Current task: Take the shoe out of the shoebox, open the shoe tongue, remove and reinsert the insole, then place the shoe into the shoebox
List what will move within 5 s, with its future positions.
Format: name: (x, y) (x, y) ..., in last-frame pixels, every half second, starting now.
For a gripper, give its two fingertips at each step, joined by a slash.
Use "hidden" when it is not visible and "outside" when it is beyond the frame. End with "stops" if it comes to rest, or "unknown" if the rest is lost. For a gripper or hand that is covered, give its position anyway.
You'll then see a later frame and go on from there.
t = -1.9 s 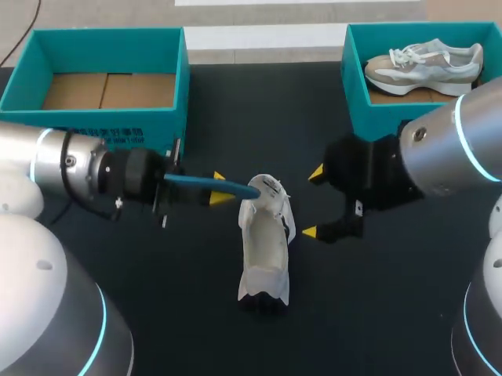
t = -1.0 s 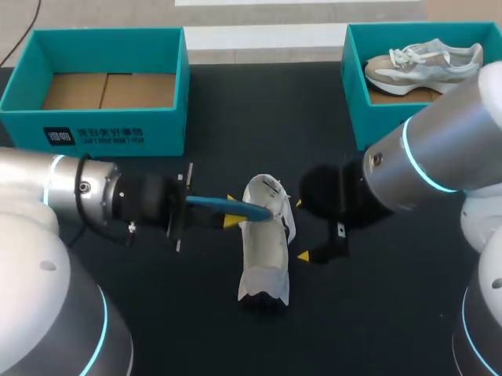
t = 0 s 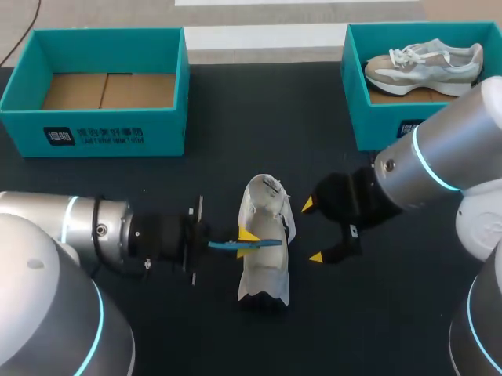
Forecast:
blue and black insole: (246, 244) (253, 248) (259, 251) (265, 250) (265, 251) (264, 252) (265, 247) (265, 244) (265, 242) stops
robot's left gripper: (259, 244)/(259, 248) (263, 253)/(263, 257) (267, 249)/(267, 252) (271, 247)/(271, 250) (274, 229)/(274, 255) (266, 240)/(266, 253) (261, 254)/(261, 257) (268, 247)/(268, 250) (264, 253)/(264, 256) (265, 255)/(265, 258) (267, 244)/(266, 256)

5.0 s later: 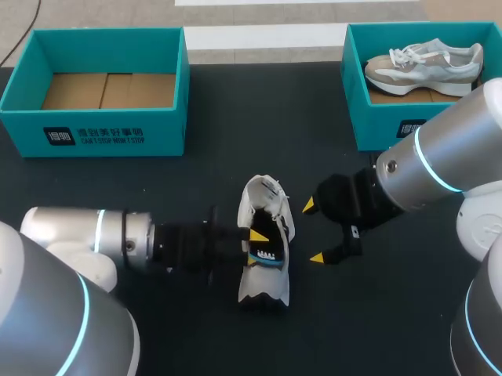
robot's left gripper: (267, 244)/(266, 256) (260, 255)/(259, 257) (260, 248)/(260, 250) (266, 249)/(265, 252) (261, 252)/(260, 254) (267, 238)/(265, 252) (259, 259)/(259, 260) (259, 252)/(259, 253) (261, 228)/(254, 259) (259, 196)/(242, 241) (268, 192)/(238, 232)

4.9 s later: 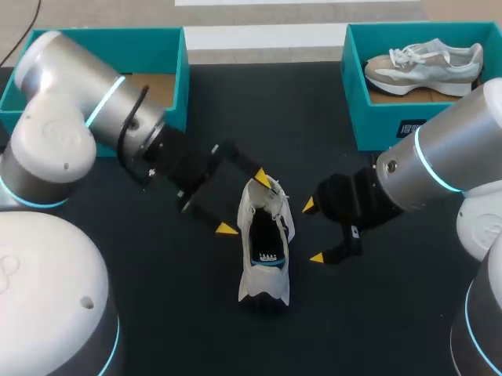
robot's left gripper: (267, 192)/(239, 233) (269, 192)/(236, 229) (262, 186)/(220, 213) (261, 196)/(217, 206) (248, 213)/(240, 213) (259, 244)/(258, 245) (265, 262)/(265, 262) (268, 259)/(267, 260) (265, 272)/(265, 272) (275, 270)/(274, 270) (267, 273)/(266, 273)
robot's right gripper: (314, 261)/(307, 218) (314, 261)/(307, 218) (332, 253)/(326, 212) (363, 238)/(353, 196) (384, 221)/(376, 178) (387, 223)/(379, 180) stops

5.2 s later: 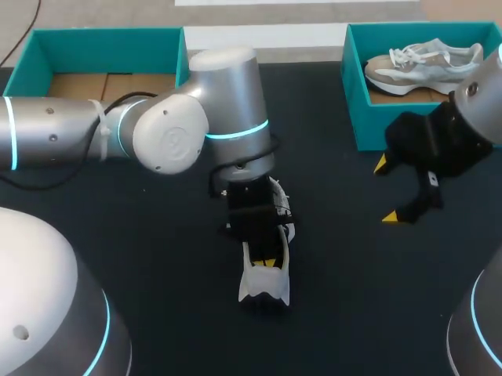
robot's left gripper: (267, 274)/(266, 274) (269, 279)/(269, 279) (268, 259)/(268, 259) (269, 260)/(268, 260) (268, 272)/(268, 272) (275, 245)/(274, 245) (275, 229)/(273, 229) (287, 225)/(253, 227) (291, 223)/(248, 224) (289, 195)/(244, 197) (275, 182)/(245, 182)

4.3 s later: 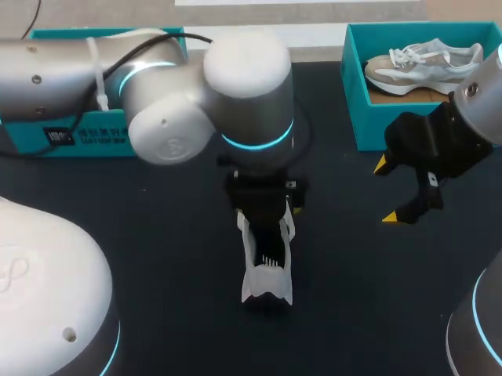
robot's left gripper: (291, 211)/(247, 213) (281, 175)/(238, 176) (271, 192)/(256, 192) (268, 204)/(249, 204) (271, 191)/(250, 192) (277, 191)/(265, 192) (269, 199)/(257, 200) (265, 222)/(255, 222) (262, 230)/(252, 231) (266, 242)/(256, 246) (270, 218)/(237, 244)

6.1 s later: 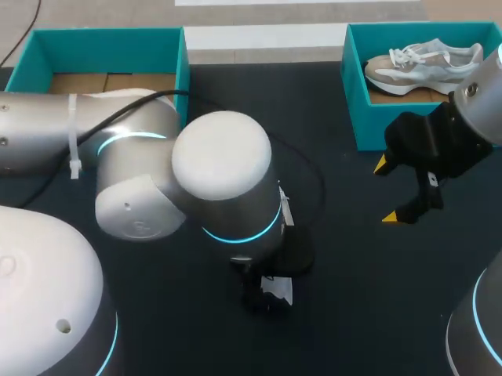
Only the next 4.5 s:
white sneaker with black heel: (267, 243) (267, 243) (267, 243) (257, 224) (247, 197) (241, 172) (234, 162) (204, 118) (152, 82) (100, 50)
robot's left gripper: (266, 258)/(263, 305) (269, 274)/(267, 309) (267, 291)/(267, 313) (257, 300)/(257, 308) (247, 260)/(246, 269) (238, 228)/(237, 237) (233, 223)/(231, 231) (191, 164)/(188, 171) (139, 117)/(135, 123) (69, 94)/(64, 100)

